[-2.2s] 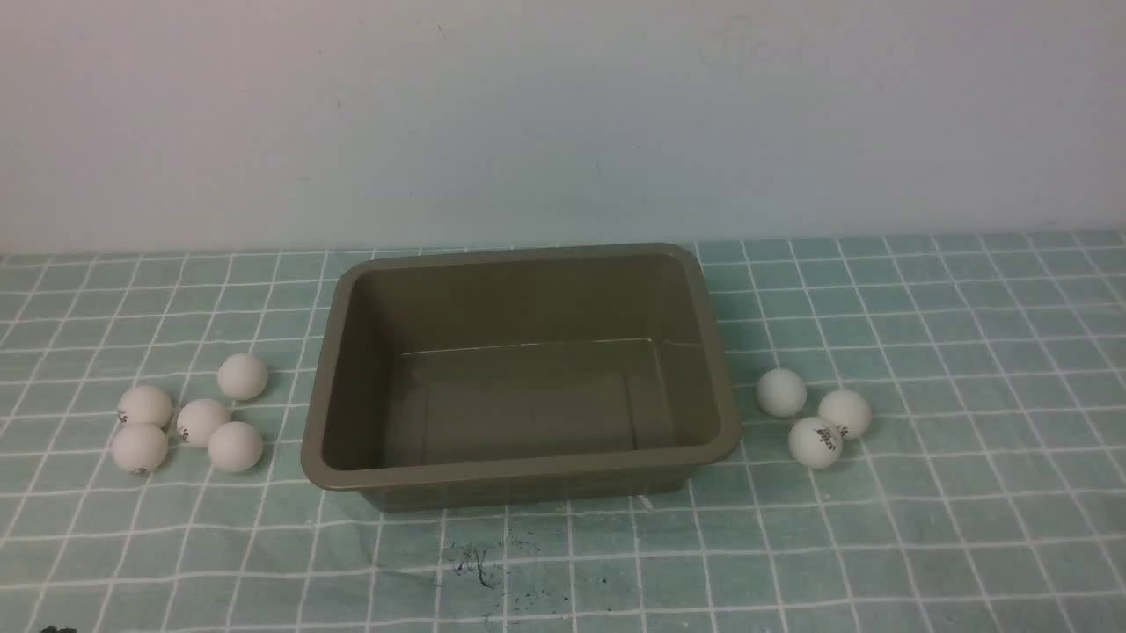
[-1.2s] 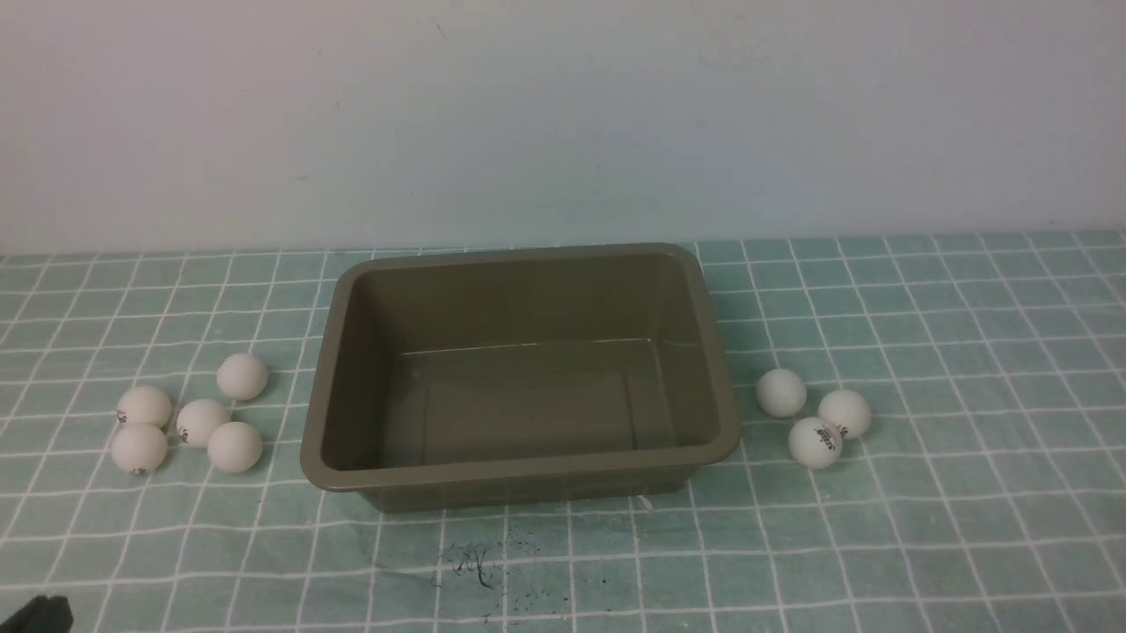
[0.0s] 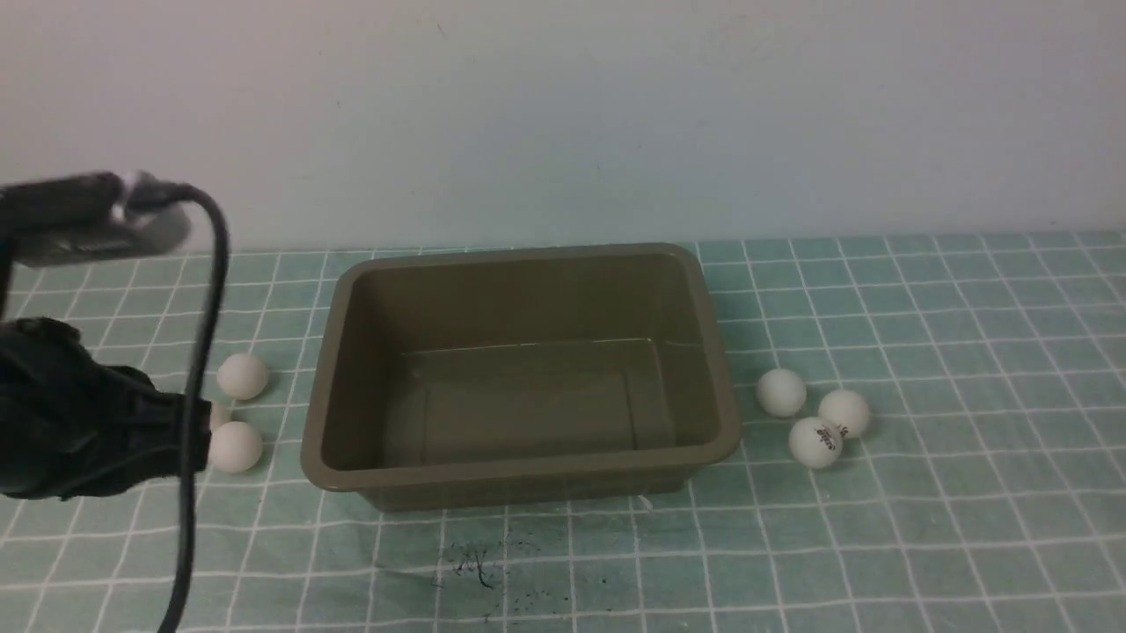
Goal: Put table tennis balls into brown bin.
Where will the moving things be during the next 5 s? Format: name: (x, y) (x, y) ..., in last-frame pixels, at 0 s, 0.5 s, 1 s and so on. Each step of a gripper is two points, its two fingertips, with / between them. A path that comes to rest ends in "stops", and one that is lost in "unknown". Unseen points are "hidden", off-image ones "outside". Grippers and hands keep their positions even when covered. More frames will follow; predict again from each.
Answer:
white table tennis ball: (234, 447) (234, 447) (234, 447) (234, 447) (234, 447) (234, 447) (289, 404) (354, 396) (397, 445) (399, 437) (410, 426)
white table tennis ball: (844, 415) (844, 415) (844, 415) (844, 415) (844, 415) (844, 415) (844, 415) (844, 415) (851, 374) (806, 322) (583, 344)
robot's left gripper: (187, 440)/(187, 440) (223, 463)/(229, 464) (221, 445)/(285, 444) (221, 425)/(286, 424) (205, 443)/(270, 443) (219, 450)/(272, 450) (163, 385)/(216, 381) (350, 385)/(398, 392) (182, 296)/(196, 297) (24, 461)/(24, 461) (88, 446)/(156, 433)
robot's right gripper: outside (1122, 400)/(1122, 400) (1107, 402)/(1107, 402) (1113, 383)/(1113, 383) (1116, 382)/(1116, 382) (1116, 382)/(1116, 382) (1018, 343)/(1019, 343) (832, 347)/(887, 341) (834, 416)/(890, 414) (770, 266)/(814, 266) (602, 262)/(665, 235)

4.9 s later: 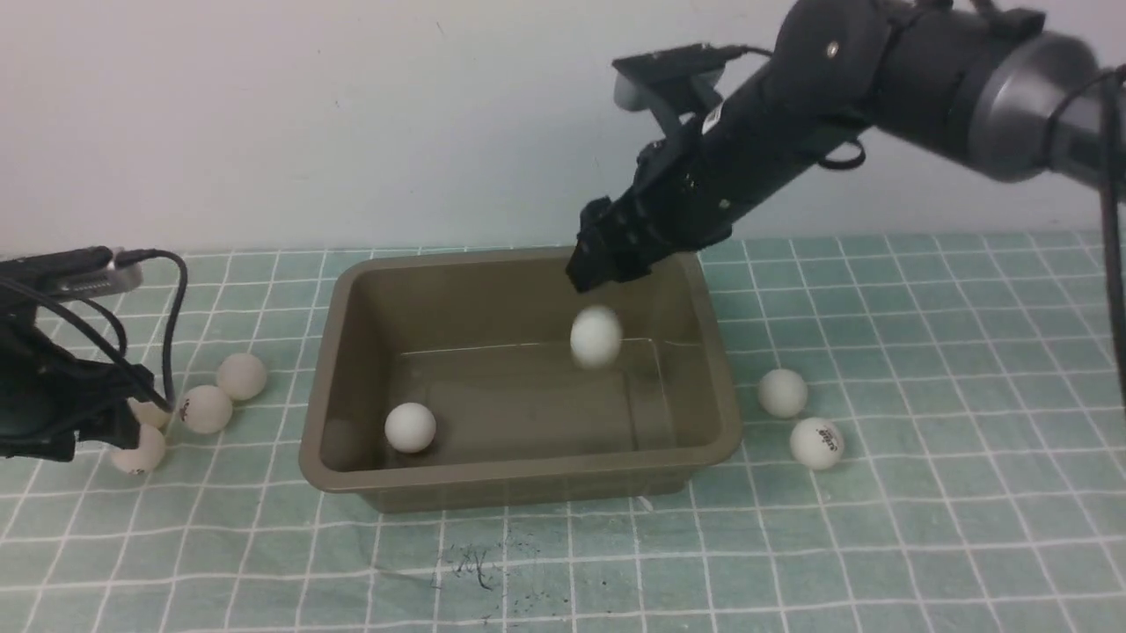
white table tennis ball: (410, 427) (408, 420) (415, 419) (447, 414) (495, 419) (515, 421) (535, 422) (548, 422) (536, 417) (521, 415) (507, 407)
white table tennis ball: (137, 448) (140, 428) (244, 324) (425, 469) (519, 462) (545, 462) (572, 461) (590, 460) (569, 458) (517, 461) (476, 461)
white table tennis ball: (144, 411) hidden (144, 411) (144, 411) (158, 406) (226, 378) (294, 350) (374, 331) (492, 353) (554, 379) (560, 385)
white table tennis ball: (206, 410) (206, 410) (206, 410) (206, 410) (206, 410) (207, 410) (208, 410) (211, 410) (216, 411) (215, 411) (236, 410)
white table tennis ball: (595, 336) (537, 378) (501, 382) (497, 381) (526, 378) (540, 375) (555, 373) (565, 372) (560, 371) (565, 343) (580, 350)
white table tennis ball: (815, 441) (815, 441) (816, 439) (786, 399) (633, 279) (621, 322) (609, 365) (601, 398) (604, 386) (609, 351) (623, 339)
white table tennis ball: (781, 392) (781, 392) (781, 392) (781, 392) (783, 391) (791, 386) (799, 380) (768, 366) (622, 354) (646, 461) (642, 460)
brown plastic bin: (521, 375) (521, 375) (521, 375) (521, 375) (522, 374) (530, 374) (538, 373) stops
robot's left gripper: (77, 444)/(128, 436) (150, 459)/(195, 453) (273, 314)/(317, 313) (299, 296)/(332, 298) (59, 381)/(79, 378) (98, 418)/(165, 406) (154, 299)/(199, 292) (354, 350)/(417, 355) (221, 235)/(224, 235) (173, 383)/(213, 380) (181, 413)/(222, 413)
robot's right gripper: (579, 277)/(632, 257) (900, 242)/(909, 241) (796, 420)/(854, 410) (810, 391)/(853, 383) (602, 303)/(654, 286) (805, 284)/(885, 267) (757, 397)/(822, 392) (763, 338)/(806, 335) (587, 341)/(646, 320) (780, 197)/(843, 168) outside

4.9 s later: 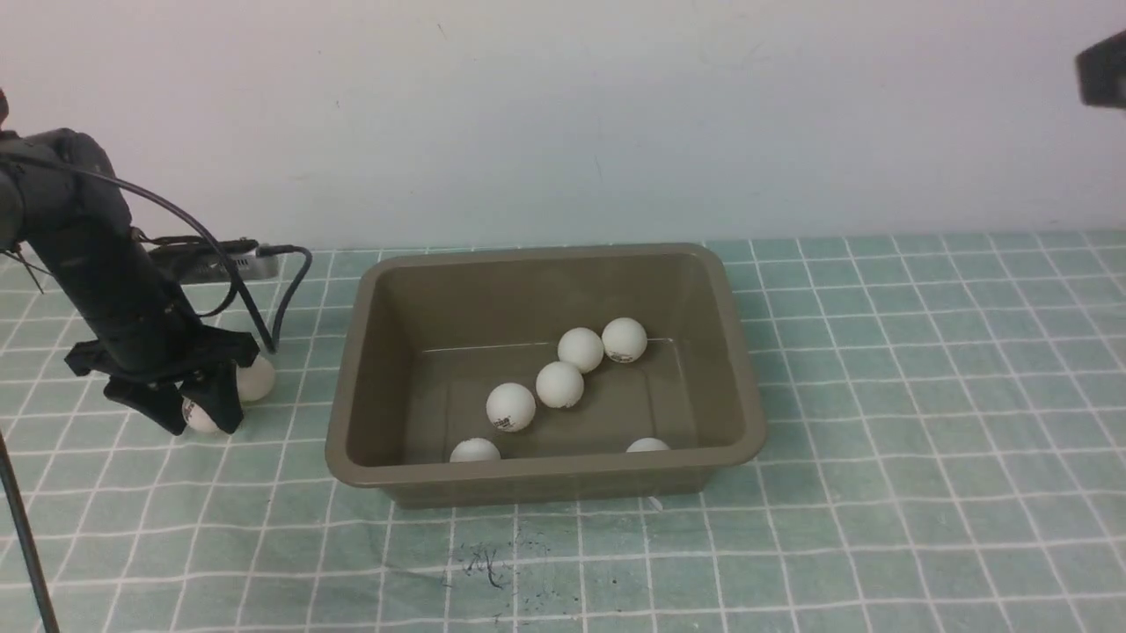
white table tennis ball: (510, 406) (494, 409) (478, 413) (488, 417) (497, 418) stops
white table tennis ball: (475, 461) (480, 461) (485, 461) (498, 460) stops
white table tennis ball: (560, 385) (564, 386) (567, 387) (580, 388) (586, 389) (586, 389) (591, 389) (606, 391) (625, 396) (613, 398) (610, 399)
white table tennis ball: (208, 410) (351, 414) (494, 418) (537, 423) (545, 426) stops
white table tennis ball: (250, 376) (246, 382) (242, 387) (241, 389) (266, 318) (407, 291) (519, 381) (549, 384) stops
white table tennis ball: (647, 461) (619, 458) (590, 456) (582, 454) (591, 453) stops
robot's left gripper: (190, 428)/(231, 428) (261, 303)/(303, 308) (355, 336)/(414, 352) (229, 315)/(243, 316) (235, 396)/(277, 398) (439, 261)/(477, 272) (461, 228)/(473, 230) (372, 93)/(372, 93) (189, 245)/(189, 245) (43, 347)/(43, 347) outside
robot's right gripper: (1094, 85)/(1096, 85) outside outside outside outside outside outside outside outside stops

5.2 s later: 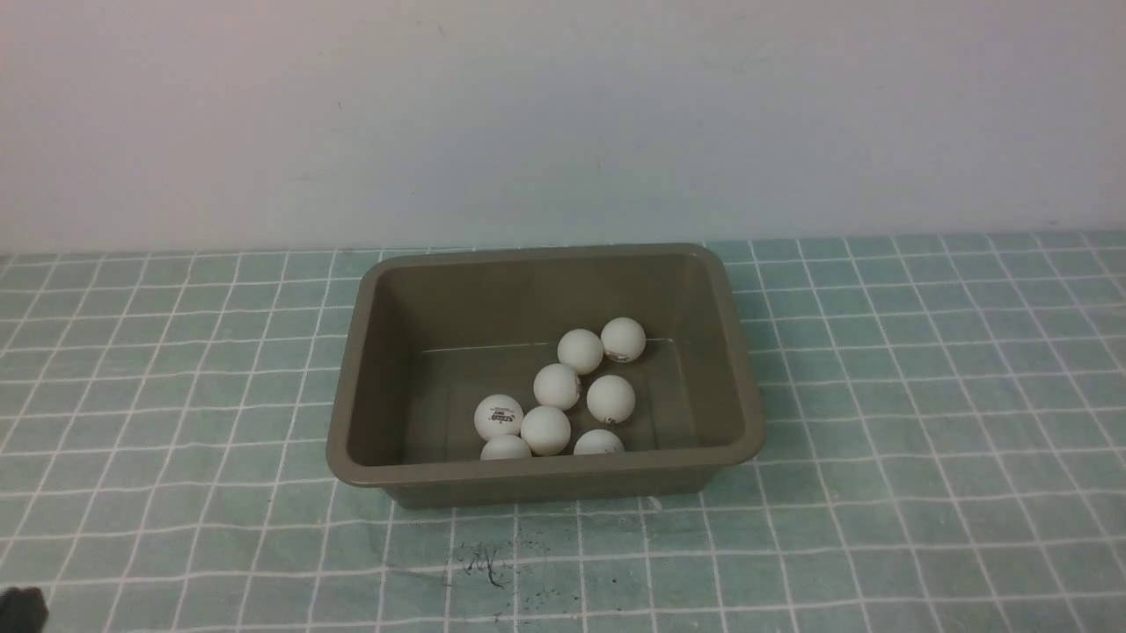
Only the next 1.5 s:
robot's left gripper: (8, 596)/(8, 596) outside stops

